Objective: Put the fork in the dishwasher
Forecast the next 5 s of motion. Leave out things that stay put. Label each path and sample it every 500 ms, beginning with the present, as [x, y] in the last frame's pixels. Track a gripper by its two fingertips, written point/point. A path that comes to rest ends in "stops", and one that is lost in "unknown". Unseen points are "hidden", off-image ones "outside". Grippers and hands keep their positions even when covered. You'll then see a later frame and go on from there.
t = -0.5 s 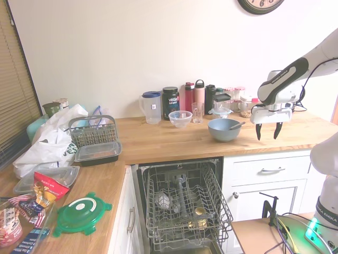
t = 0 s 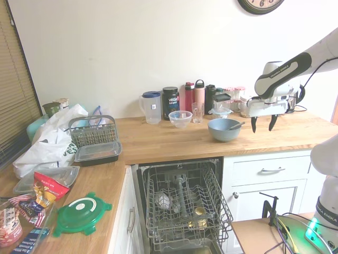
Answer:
silver metal fork: [233, 128] [233, 128] [233, 128] [234, 128] [236, 128] [237, 128] [237, 128] [236, 127] [235, 122] [228, 121] [211, 148]
gripper: [269, 131]/[254, 133] [254, 112]/[240, 114] [236, 116]/[225, 118] [237, 121]/[225, 123] [241, 126]/[230, 129] [240, 127]/[230, 130] [242, 129]/[237, 131] [240, 129]/[239, 129] [240, 121]/[240, 121] [234, 122]/[233, 122] [214, 153]/[214, 154]

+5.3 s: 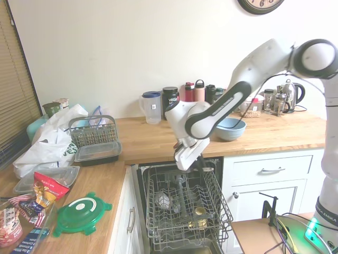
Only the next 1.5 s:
silver metal fork: [200, 170] [180, 190] [178, 200] [181, 207]
gripper: [203, 172]/[203, 172] [188, 197]/[188, 198] [185, 193]/[182, 196] [182, 168]/[175, 175]

